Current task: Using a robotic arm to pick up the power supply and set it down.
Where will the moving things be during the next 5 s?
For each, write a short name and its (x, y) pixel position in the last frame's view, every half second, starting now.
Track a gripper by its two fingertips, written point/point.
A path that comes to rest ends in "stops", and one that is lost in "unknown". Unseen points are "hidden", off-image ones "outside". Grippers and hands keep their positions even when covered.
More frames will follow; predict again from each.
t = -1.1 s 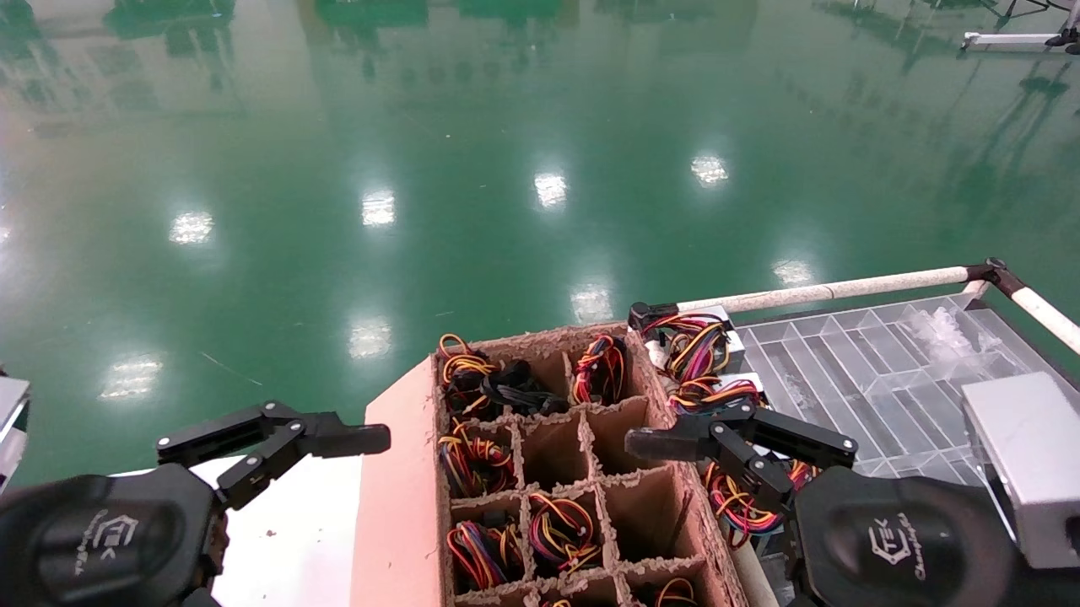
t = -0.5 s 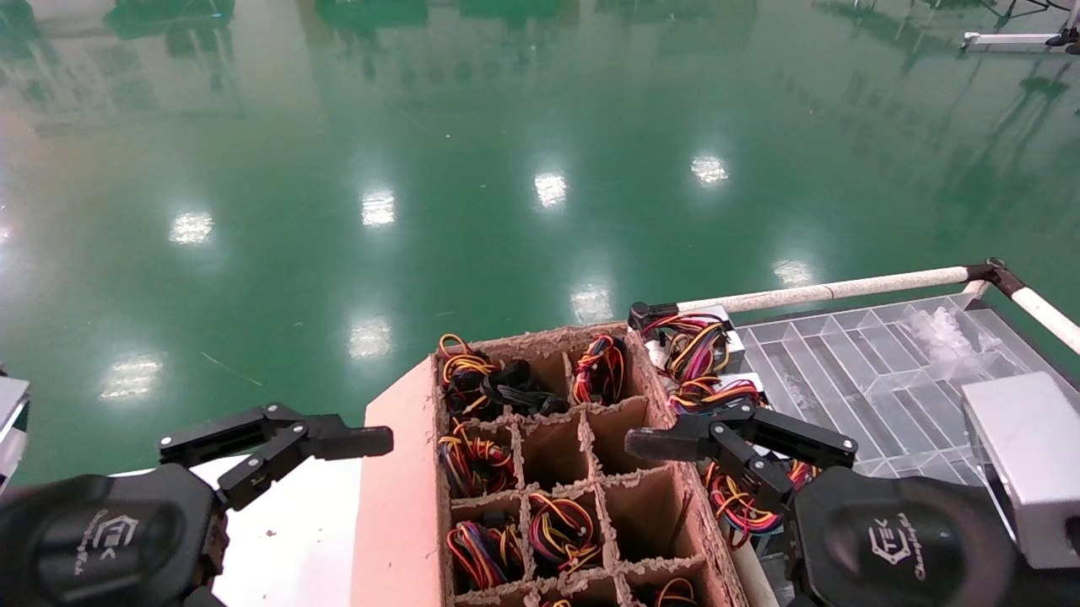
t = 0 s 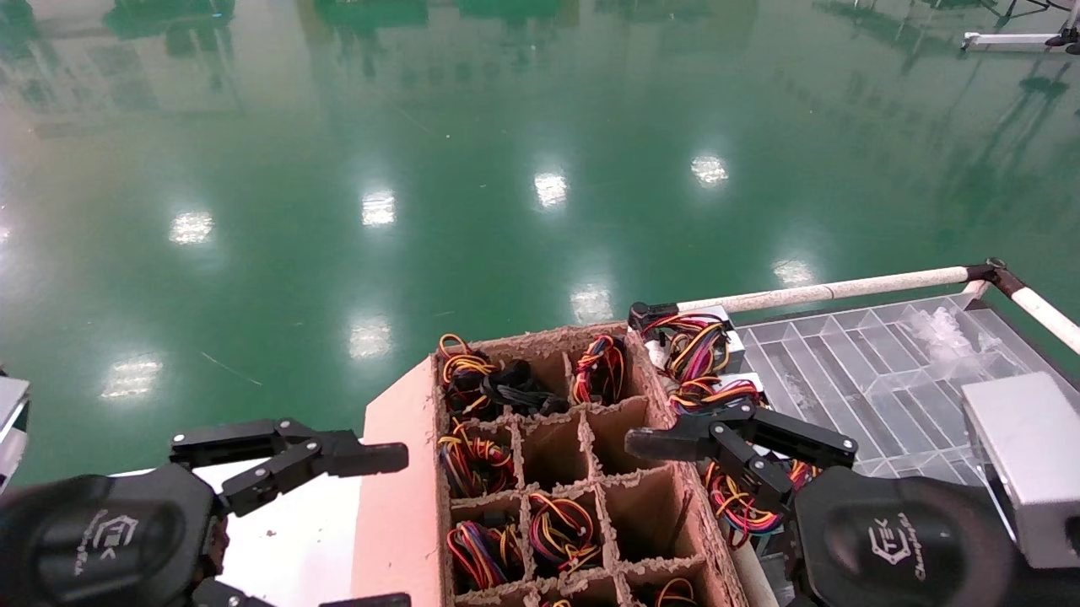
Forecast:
grey power supply with colored cables: (564, 604) (564, 604) (564, 604) (564, 604) (564, 604) (564, 604) (567, 605) (567, 570) (574, 472) (738, 452) (903, 433)
robot's left gripper: (396, 605)/(398, 453) (414, 557)/(414, 485) (418, 528)/(418, 510) (418, 528)/(418, 510) (414, 556)/(414, 485) (397, 605)/(399, 453) outside/(387, 439) stops
robot's right gripper: outside/(637, 483) outside/(639, 486) outside/(647, 527) outside/(616, 592) outside/(600, 601) outside outside (598, 564)/(598, 556) (623, 390)/(624, 382) (807, 276)/(809, 268) (1032, 317)/(1035, 309)

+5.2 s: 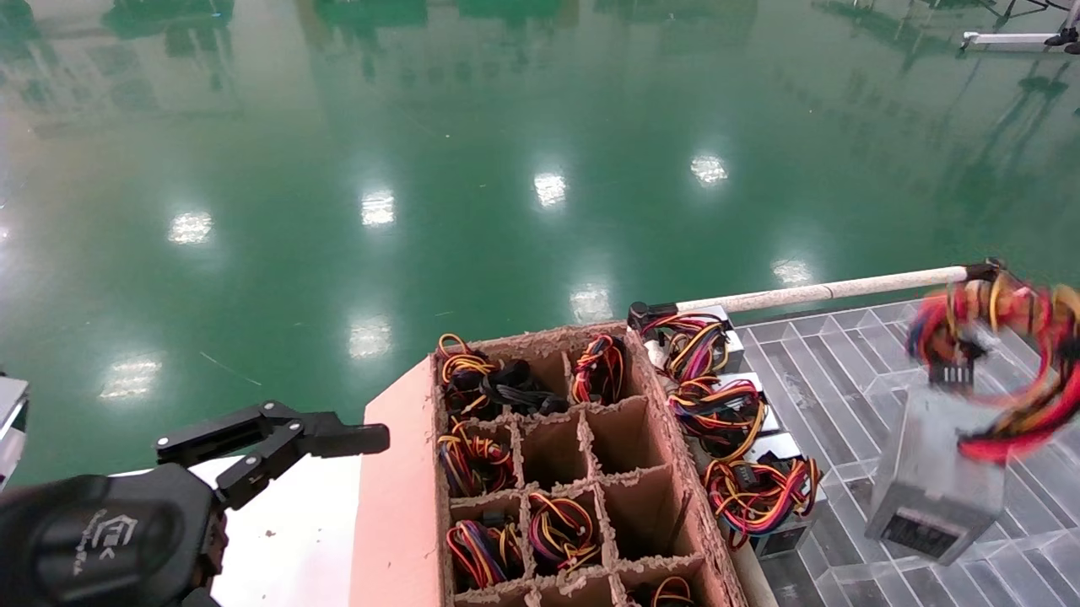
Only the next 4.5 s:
grey power supply with colored cables: (969, 425) (893, 511) (845, 538) (817, 543) (834, 552) (885, 560) (914, 551) (872, 528) stops
robot's right gripper: (1045, 381)/(1046, 373) (957, 499)/(957, 492) (879, 536)/(879, 528) (860, 539)/(860, 532) (882, 553)/(882, 547) (994, 548)/(996, 543) (1078, 572)/outside (1011, 504)/(1038, 462) (925, 464)/(959, 400) (830, 475)/(855, 397)

